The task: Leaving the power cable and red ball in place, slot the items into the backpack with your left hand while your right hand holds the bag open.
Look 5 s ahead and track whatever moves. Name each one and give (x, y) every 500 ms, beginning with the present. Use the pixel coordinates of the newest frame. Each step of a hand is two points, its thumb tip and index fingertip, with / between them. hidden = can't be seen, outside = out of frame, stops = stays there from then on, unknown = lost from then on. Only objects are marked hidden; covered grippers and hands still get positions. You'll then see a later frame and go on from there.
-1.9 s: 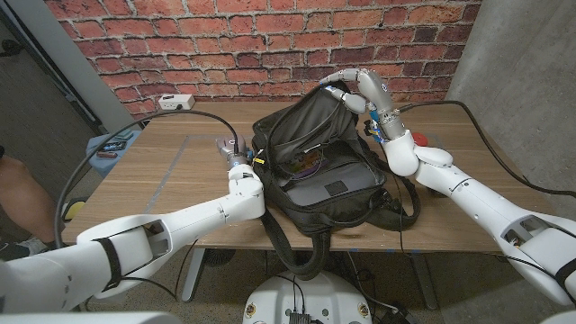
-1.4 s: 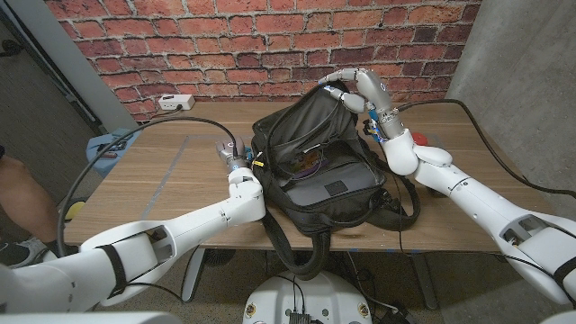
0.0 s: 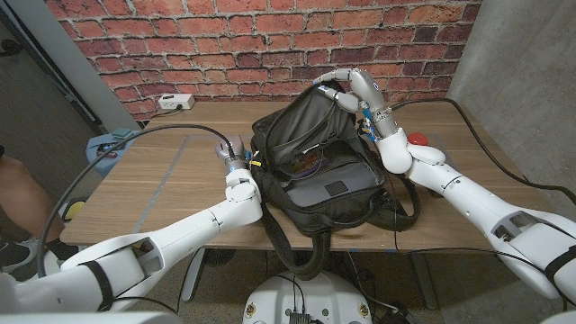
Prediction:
black backpack: (318, 164) (318, 163) (318, 163) (318, 163) (318, 162) (317, 161) (317, 160) (316, 159) (314, 157) (312, 156) (310, 155)
small teal case: hidden hidden (241, 148) (240, 151) (238, 155) (237, 159) (237, 163) (238, 167) (240, 170) (242, 172) (245, 174)
left robot hand: (252, 153)/(238, 139) (254, 150)/(238, 138) (255, 146)/(239, 137) (254, 150)/(238, 141) (252, 156)/(235, 146) (252, 162)/(234, 150) (253, 168)/(235, 155) (254, 174)/(236, 159) (257, 176)/(238, 161) (260, 177)/(240, 163) (262, 178)/(243, 164)
right robot hand: (319, 86)/(313, 82) (317, 85)/(312, 81) (316, 84)/(310, 79) (315, 82)/(309, 77) (314, 80)/(308, 75) (313, 77)/(307, 73) (312, 75)/(306, 70) (311, 72)/(305, 67) (309, 71)/(303, 65) (306, 69)/(301, 64) (304, 68)/(299, 62)

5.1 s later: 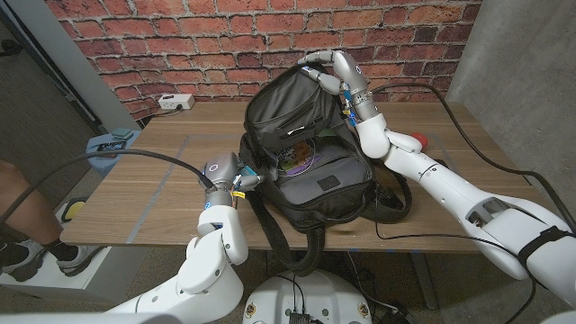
small teal case: (246, 175) (253, 178) (261, 181) (271, 184) (280, 184) (289, 183) (297, 182) (301, 183) (303, 182) (305, 176) (310, 172)
left robot hand: (263, 178)/(243, 165) (271, 178)/(251, 165) (281, 178)/(262, 167) (291, 180)/(272, 167) (299, 180)/(282, 167) (310, 177)/(293, 166) (320, 174)/(301, 165) (324, 176)/(304, 165) (326, 174)/(306, 164) (328, 167)/(309, 158) (333, 164)/(314, 155)
right robot hand: (303, 67)/(299, 62) (303, 68)/(299, 63) (303, 68)/(300, 63) (303, 69)/(300, 64) (304, 70)/(300, 64) (305, 71)/(301, 65) (306, 72)/(302, 65) (306, 72)/(303, 66) (307, 73)/(304, 66) (309, 74)/(306, 68) (311, 75)/(308, 69)

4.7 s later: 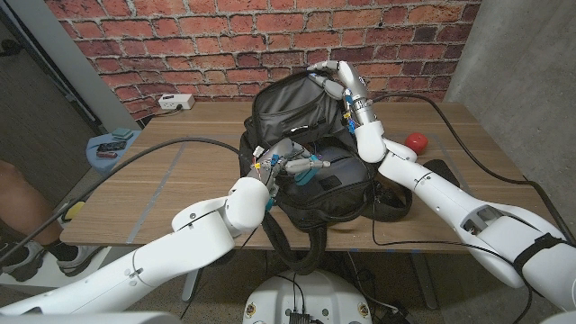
small teal case: (307, 173) (312, 171) (315, 168) (317, 166) (324, 168) (329, 169) stops
left robot hand: (329, 164)/(311, 155) (335, 164)/(317, 155) (337, 161)/(319, 152) (337, 162)/(321, 150) (335, 163)/(322, 149) (335, 163)/(323, 146) (338, 162)/(324, 139) (340, 161)/(327, 141) (343, 160)/(330, 144) (345, 158)/(333, 147) (344, 157)/(334, 149)

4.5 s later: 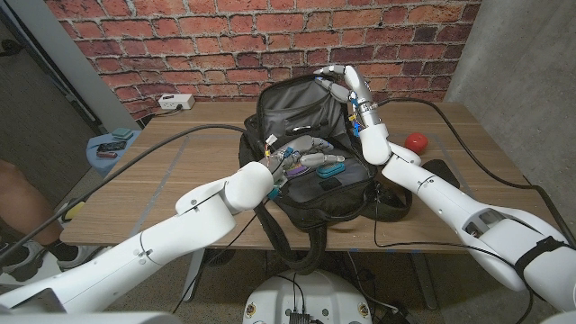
left robot hand: (345, 158)/(333, 147) (344, 156)/(334, 149) (335, 159)/(336, 151) (327, 153)/(333, 152) (321, 143)/(326, 151) (310, 145)/(320, 155) (300, 146)/(314, 158) (286, 148)/(301, 161) (268, 149)/(284, 162) (255, 149)/(270, 162) (242, 147)/(257, 159)
right robot hand: (316, 78)/(314, 72) (317, 79)/(315, 73) (318, 80)/(316, 74) (320, 80)/(319, 74) (323, 81)/(322, 75) (327, 80)/(326, 74) (332, 79)/(331, 74) (336, 80)/(335, 75) (340, 82)/(339, 76) (345, 85)/(344, 78) (350, 88)/(350, 81)

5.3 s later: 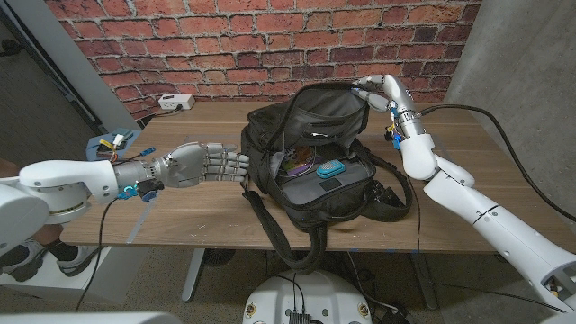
left robot hand: (236, 147)/(249, 158) (233, 144)/(245, 155) (230, 141)/(240, 152) (228, 138)/(237, 149) (226, 135)/(235, 146) (223, 132)/(233, 141) (223, 128)/(232, 134) (226, 125)/(234, 132) (228, 122)/(236, 129) (226, 118)/(235, 123) (223, 115)/(232, 121)
right robot hand: (353, 90)/(353, 83) (352, 95)/(351, 87) (351, 99)/(349, 92) (352, 105)/(348, 98) (355, 113)/(350, 106) (354, 118)/(349, 108) (357, 127)/(350, 120) (363, 136)/(356, 129) (371, 145)/(364, 139) (377, 149)/(371, 143) (379, 148)/(373, 140)

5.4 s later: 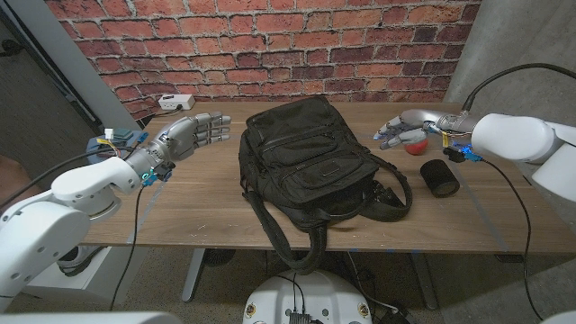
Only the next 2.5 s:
left robot hand: (221, 113)/(230, 119) (219, 111)/(228, 114) (222, 109)/(229, 111) (222, 107)/(230, 108) (222, 105)/(230, 104) (222, 103)/(230, 102)
right robot hand: (381, 147)/(374, 138) (372, 137)/(367, 128) (367, 128)/(361, 118) (366, 120)/(362, 109) (365, 112)/(362, 101) (364, 105)/(363, 94)

